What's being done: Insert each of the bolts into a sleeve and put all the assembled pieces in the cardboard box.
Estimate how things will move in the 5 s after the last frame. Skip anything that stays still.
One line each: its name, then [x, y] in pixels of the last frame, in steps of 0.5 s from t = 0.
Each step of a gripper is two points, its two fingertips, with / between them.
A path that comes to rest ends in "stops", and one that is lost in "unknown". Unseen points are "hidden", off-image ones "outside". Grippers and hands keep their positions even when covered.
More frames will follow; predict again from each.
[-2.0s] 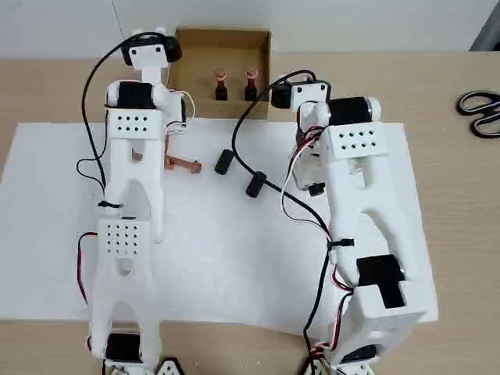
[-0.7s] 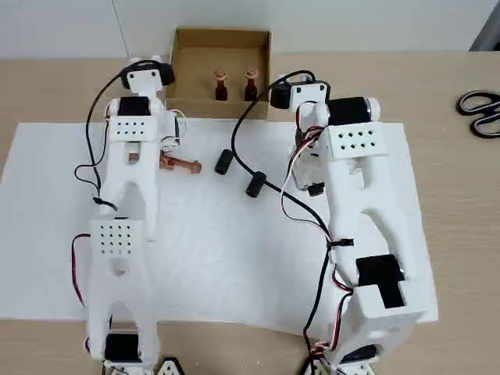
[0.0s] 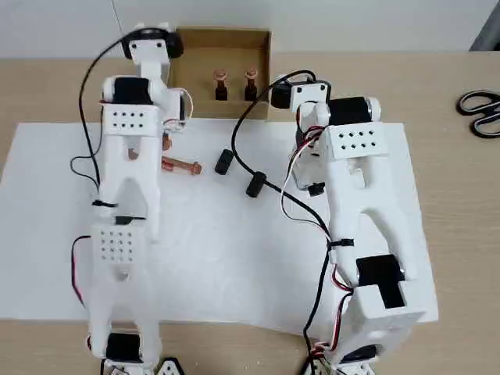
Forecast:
copper bolt: [159, 131] hidden [173, 208] [177, 214] [181, 223] [181, 223] [181, 223] [181, 223] [181, 225] [180, 227] [173, 221]
left gripper: [154, 134]/[162, 134] [137, 165]/[144, 170] [158, 200]/[163, 207] [165, 212]/[168, 222] [159, 215]/[167, 230] [141, 193]/[162, 195] [142, 193]/[165, 171] [147, 213]/[170, 189] [153, 227]/[169, 210] [156, 225]/[164, 213] [153, 210]/[159, 204]

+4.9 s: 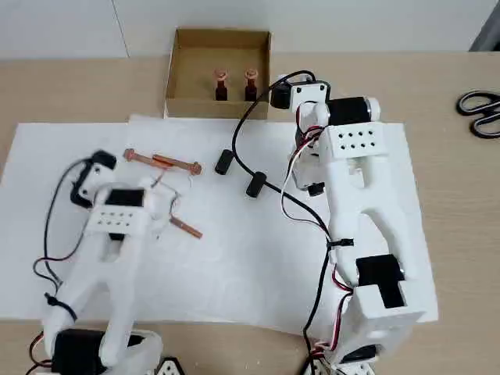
copper bolt: [178, 223] [155, 214] [146, 211] [160, 164] [171, 127] [204, 135] [240, 158] [249, 172] [252, 178] [257, 195] [259, 213]
black sleeve: hidden hidden hidden [320, 169] [301, 200] [277, 208] [265, 217] [260, 223] stops
left gripper: [154, 214]/[159, 206] [148, 196]/[157, 195] [145, 192]/[153, 194] [154, 156]/[167, 157] [165, 123]/[180, 120] [197, 130]/[213, 127] [233, 153]/[249, 152] [242, 167]/[257, 168] [245, 173]/[260, 174] [250, 190]/[264, 193] [251, 206]/[265, 210]
right gripper: [299, 166]/[312, 165] [299, 166]/[312, 165] [297, 165]/[310, 163] [309, 175]/[326, 168] [291, 205]/[309, 198] [267, 212]/[284, 206] [256, 221]/[273, 215] [252, 230]/[268, 222] stops

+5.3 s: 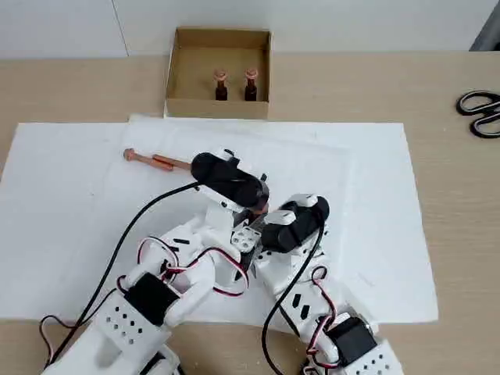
left gripper: [251, 209]/[264, 214] [236, 213]/[264, 252] [150, 202]/[202, 214] [148, 202]/[200, 213] [143, 212]/[195, 222] [128, 215]/[180, 220] stops
right gripper: [251, 230]/[267, 223] [245, 230]/[262, 223] [255, 223]/[273, 218] [248, 151]/[264, 144] [220, 86]/[235, 80] [197, 58]/[211, 52] [185, 69]/[200, 63] [184, 78]/[198, 73] [185, 87]/[199, 81] stops

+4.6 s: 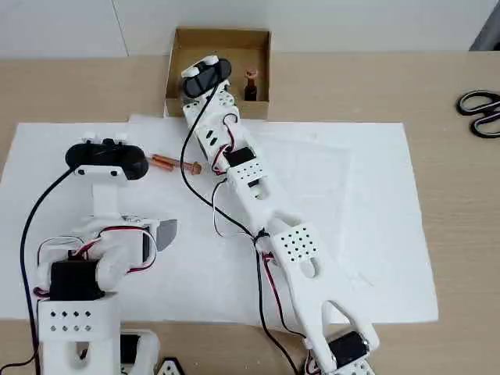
right gripper: [186, 90]/[200, 84] [186, 89]/[200, 84] [185, 89]/[200, 84] [180, 80]/[202, 72] [179, 89]/[200, 81] [177, 92]/[198, 84] [172, 89]/[194, 80] [179, 82]/[201, 73] [209, 82]/[232, 74] [240, 83]/[263, 76] [295, 96]/[319, 94]

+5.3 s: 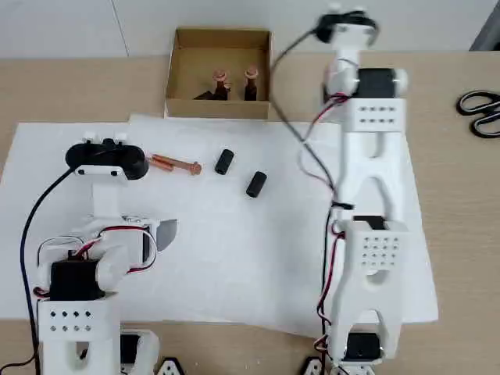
black sleeve: [256, 184] [256, 184] [256, 184] [256, 184] [256, 180] [257, 171] hidden hidden hidden hidden hidden
right gripper: [327, 104]/[352, 105] [293, 132]/[319, 132] [261, 157]/[287, 158] [239, 169]/[265, 175] [244, 163]/[268, 172] [246, 158]/[271, 163] [250, 161]/[275, 160] [253, 165]/[277, 160] [252, 167]/[275, 162] [251, 168]/[273, 163] [251, 171]/[272, 165]

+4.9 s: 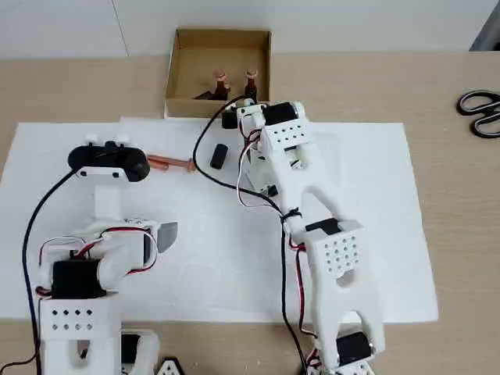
left gripper: [125, 218]/[177, 222] [125, 218]/[177, 222] [125, 218]/[177, 222] [125, 218]/[177, 222] [125, 218]/[177, 222] [125, 218]/[177, 222] [125, 218]/[177, 222] [125, 218]/[177, 222] [125, 218]/[177, 222] [125, 218]/[177, 222] [112, 200]/[164, 203]
right gripper: [251, 171]/[272, 165] [251, 171]/[270, 165] [250, 170]/[269, 165] [247, 168]/[268, 162] [247, 171]/[267, 164] [248, 171]/[265, 166] [249, 168]/[264, 164] [248, 167]/[263, 162] [247, 167]/[261, 162] [249, 166]/[262, 161] [256, 146]/[270, 142]

